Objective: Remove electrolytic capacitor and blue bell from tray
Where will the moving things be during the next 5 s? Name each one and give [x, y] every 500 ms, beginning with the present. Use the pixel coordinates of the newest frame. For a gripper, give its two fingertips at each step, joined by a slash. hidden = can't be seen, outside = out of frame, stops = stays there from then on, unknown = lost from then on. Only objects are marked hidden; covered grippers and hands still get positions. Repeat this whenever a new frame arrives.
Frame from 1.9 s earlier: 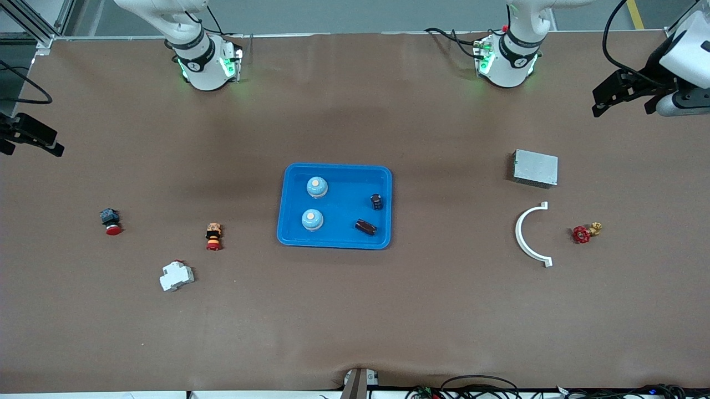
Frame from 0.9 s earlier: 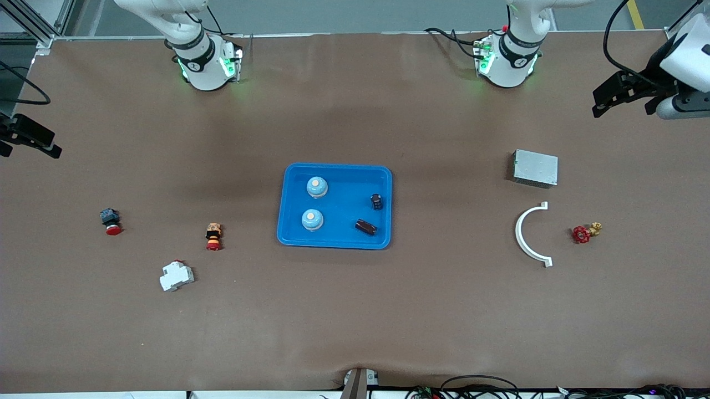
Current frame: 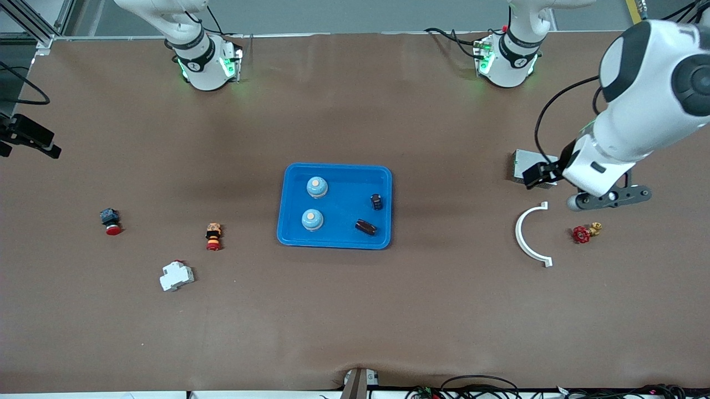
robot's left gripper: [529, 186]/[568, 180] [478, 192]/[511, 177] [440, 204]/[467, 184] [406, 215]/[428, 193] [381, 216]/[399, 198] [367, 205]/[382, 191] [367, 205]/[379, 193] [370, 206]/[377, 199] [382, 220]/[389, 212] [435, 224]/[441, 214] [474, 229]/[481, 220]
robot's right gripper: [13, 154]/[59, 155] [18, 155]/[63, 157] [66, 177]/[104, 179] [156, 180]/[189, 187] [230, 176]/[259, 188] [277, 210]/[302, 224] [292, 219]/[317, 233] [302, 209]/[327, 222] stops

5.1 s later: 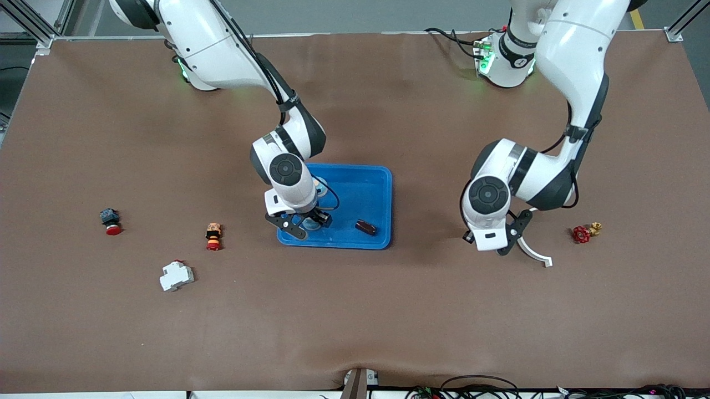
blue bell: [313, 219] [313, 219] [313, 222] [307, 221] [266, 221] [226, 216] [200, 208] [182, 206] [172, 203] [174, 205] [179, 207]
robot's left gripper: [478, 230]/[484, 221] [493, 230]/[499, 221] [492, 227]/[498, 218] [493, 237]/[507, 212] [471, 236]/[485, 209] [419, 228]/[434, 201] [372, 225]/[386, 208] [367, 233]/[379, 217] [362, 235]/[374, 220] [361, 230]/[368, 221] [369, 223]/[374, 215]
robot's right gripper: [302, 212]/[323, 223] [305, 214]/[321, 223] [306, 215]/[323, 224] [299, 212]/[317, 221] [259, 212]/[281, 216] [213, 210]/[237, 211] [188, 206]/[210, 204] [174, 204]/[195, 200] [157, 203]/[177, 198] [166, 205]/[185, 201] [169, 206]/[188, 202]

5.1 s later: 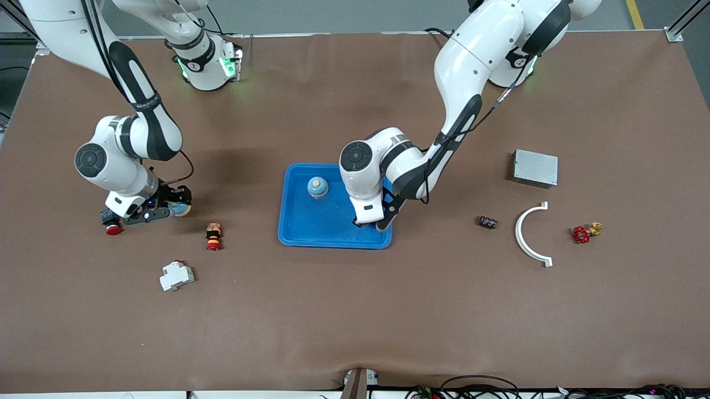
robot's left gripper: [370, 222]/[375, 215] [385, 221]/[390, 213] [428, 226]/[434, 217] [460, 223]/[467, 215] [494, 218]/[501, 210] [524, 212]/[533, 205] [549, 211]/[558, 204] [562, 211]/[570, 204] [573, 211]/[582, 205] [575, 212]/[586, 205] [575, 219]/[603, 199]
robot's right gripper: [169, 206]/[188, 202] [170, 209]/[189, 205] [171, 213]/[189, 209] [164, 214]/[189, 210] [163, 215]/[190, 210] [163, 214]/[190, 210] [176, 206]/[203, 212] [200, 197]/[225, 211] [228, 194]/[252, 209] [264, 185]/[287, 201] [289, 175]/[311, 190]

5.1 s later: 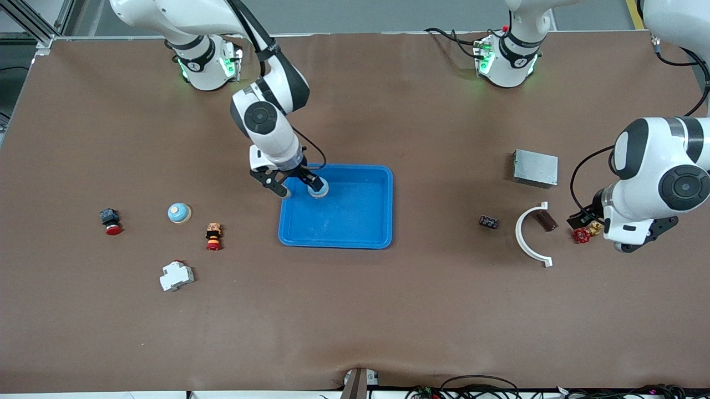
blue bell: [317, 187] [317, 187] [317, 187] [317, 187] [317, 187] [319, 191] [318, 192] [315, 194] [271, 215] [216, 226] [180, 232]
robot's left gripper: [575, 219]/[603, 200] [572, 218]/[600, 199] [572, 220]/[599, 201] [568, 224]/[597, 205] [567, 226]/[597, 206] [568, 228]/[598, 208] [586, 224]/[620, 206] [613, 221]/[653, 204] [648, 205]/[698, 193] [659, 181]/[709, 172] [663, 144]/outside
robot's right gripper: [294, 173]/[316, 188] [308, 172]/[329, 187] [309, 174]/[330, 190] [309, 177]/[330, 193] [311, 180]/[330, 193] [315, 183]/[329, 194] [315, 183]/[330, 194] [311, 185]/[326, 196] [265, 207]/[283, 216] [207, 220]/[227, 224] [174, 228]/[195, 229]

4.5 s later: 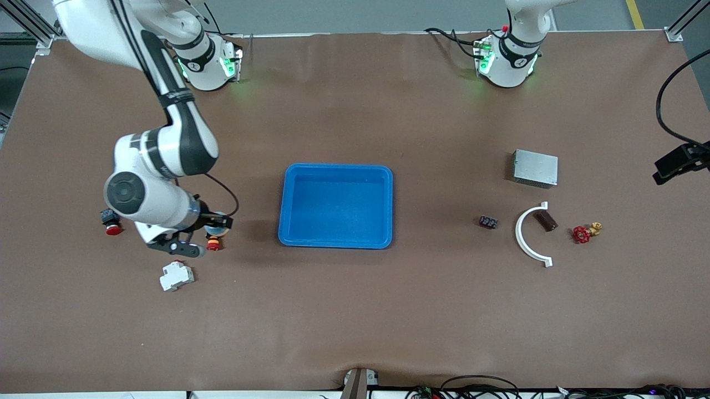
blue bell: [216, 226] [181, 232] [145, 237] [127, 243] [130, 248] [133, 250] stops
robot's left gripper: [658, 181]/[709, 172] [663, 145]/outside [650, 121]/[701, 114] [636, 122]/[686, 116] [634, 124]/[684, 118] [634, 125]/[683, 119] [633, 126]/[680, 119] [632, 127]/[679, 118] stops
robot's right gripper: [208, 220]/[228, 224] [175, 228]/[196, 229] [130, 234]/[152, 231] [114, 244]/[136, 239] [121, 248]/[142, 244] [121, 251]/[141, 246] [123, 251]/[143, 247] [124, 254]/[144, 250] [125, 255]/[145, 251] [120, 256]/[148, 250] [100, 259]/[131, 255]

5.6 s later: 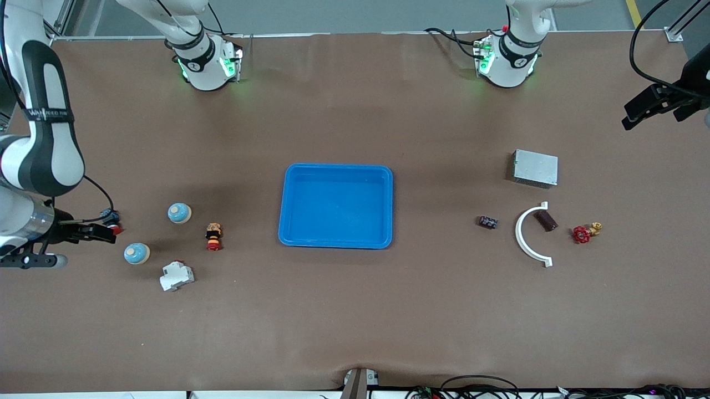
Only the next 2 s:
robot's left gripper: [626, 127]/[673, 118] [614, 126]/[662, 119] [611, 126]/[660, 119] [612, 134]/[660, 128] [612, 136]/[660, 130]
robot's right gripper: [79, 240]/[113, 240] [64, 212]/[101, 213] [51, 172]/[92, 174] [31, 151]/[75, 152] [26, 144]/[70, 145]

